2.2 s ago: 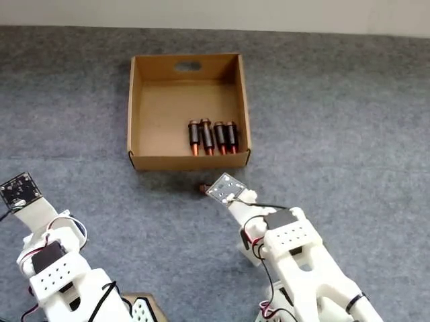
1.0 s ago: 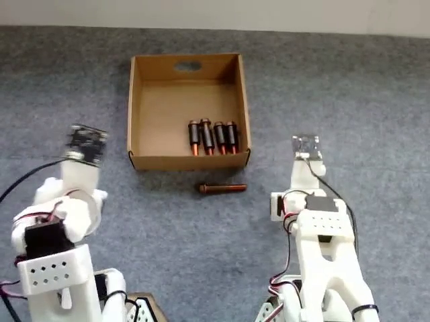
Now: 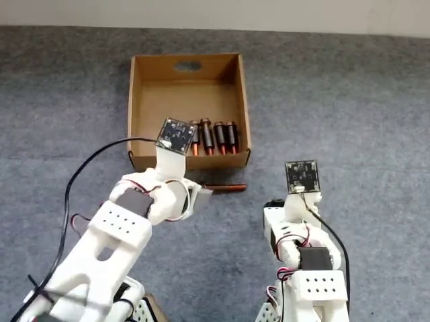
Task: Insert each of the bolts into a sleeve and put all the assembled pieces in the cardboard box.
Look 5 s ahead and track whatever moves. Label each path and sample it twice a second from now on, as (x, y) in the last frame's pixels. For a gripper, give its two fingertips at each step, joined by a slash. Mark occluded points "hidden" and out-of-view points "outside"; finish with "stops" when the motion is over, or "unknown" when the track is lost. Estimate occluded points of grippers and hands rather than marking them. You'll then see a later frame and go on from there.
copper-coloured bolt: (222, 188) (222, 188) (222, 188) (223, 185) (227, 181) (227, 181) (227, 181) (218, 185) (201, 196) (190, 208) (190, 208)
left gripper: (171, 189)/(200, 196) (180, 188)/(205, 194) (186, 188)/(200, 192) (186, 182)/(204, 185) (184, 176)/(212, 176) (186, 176)/(214, 176) (192, 178)/(215, 179) (193, 180)/(206, 181) (182, 185)/(195, 188) (168, 194)/(186, 199) (172, 204)/(196, 200)

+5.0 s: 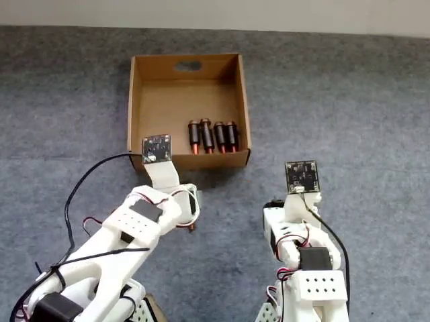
copper-coloured bolt: (190, 208) (190, 208) (179, 225) (168, 241) (160, 247) (155, 245) (150, 244) (147, 212) (162, 173) (186, 144) (203, 136)
black cylindrical sleeve: (277, 207) (277, 207) (277, 207) (277, 207) (273, 206) (266, 206) (260, 205) (236, 189) (217, 175) (215, 172) hidden
left gripper: (172, 204)/(196, 200) (179, 202)/(192, 199) (172, 215)/(184, 214) (165, 228)/(175, 229) (159, 231)/(169, 233) (153, 228)/(163, 230) (148, 225)/(158, 227) (143, 193)/(153, 194) (156, 154)/(167, 154) (180, 128)/(192, 129) (198, 123)/(211, 125)
right gripper: (269, 205)/(284, 205) (269, 205)/(284, 205) (269, 205)/(284, 205) (269, 205)/(284, 205) (265, 205)/(280, 204) (258, 204)/(273, 202) (251, 204)/(266, 201) (226, 187)/(242, 183) (207, 172)/(224, 167) (205, 169)/(222, 163) (206, 170)/(222, 163)

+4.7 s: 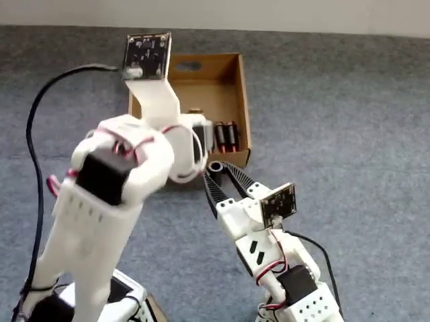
copper-coloured bolt: (196, 134) (209, 138) (219, 141) (220, 137) (221, 136) (217, 144) (212, 156) (213, 159) (215, 162) (212, 170) (214, 180)
left gripper: (189, 119)/(202, 121) (203, 125)/(216, 129) (215, 130)/(229, 134) (215, 126)/(229, 129) (216, 124)/(230, 128) (211, 133)/(226, 137) (204, 146)/(220, 150) (206, 149)/(221, 154) (208, 153)/(222, 157) (204, 162)/(219, 166) (144, 178)/(159, 180)

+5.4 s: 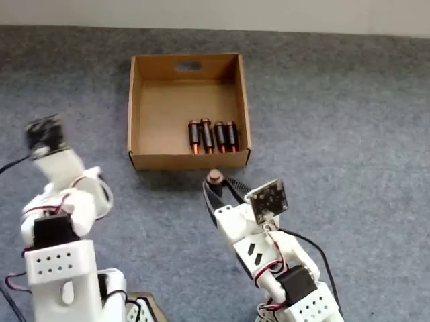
copper-coloured bolt: (215, 186) (217, 183) (198, 135) hidden hidden hidden hidden hidden (182, 136) stops
black cylindrical sleeve: (215, 186) (217, 184) (198, 134) hidden hidden hidden hidden hidden hidden (181, 132) (181, 132)
left gripper: (85, 193)/(94, 189) (100, 213)/(108, 212) (103, 213)/(111, 213) (93, 214)/(100, 213) (83, 215)/(90, 213) (75, 216)/(81, 213) stops
right gripper: (205, 182)/(223, 177) (206, 178)/(226, 171) (186, 131)/(206, 127) (183, 132)/(201, 128) (180, 133)/(196, 130) (179, 133)/(192, 131) (181, 132)/(194, 130) (180, 132)/(196, 130) (179, 125)/(196, 123) (184, 101)/(200, 100) (212, 82)/(228, 83)

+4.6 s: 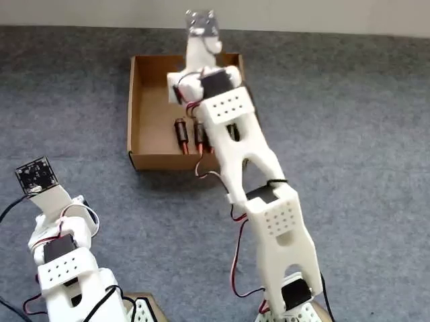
left gripper: (75, 216)/(81, 213) (75, 216)/(81, 213) (75, 216)/(81, 213) (75, 216)/(81, 213) (75, 216)/(81, 213) (86, 215)/(92, 213) (94, 216)/(101, 214) (106, 218)/(113, 218) (117, 227)/(124, 227) (118, 235)/(125, 235) (118, 241)/(125, 241)
right gripper: (185, 96)/(202, 95) (219, 78)/(235, 80) (239, 93)/(254, 95) (255, 116)/(269, 118) (250, 162)/(261, 162) (254, 179)/(259, 178) (252, 184)/(257, 183) (251, 193)/(256, 191) (252, 214)/(257, 213) (253, 222)/(258, 220) (255, 227)/(260, 226)

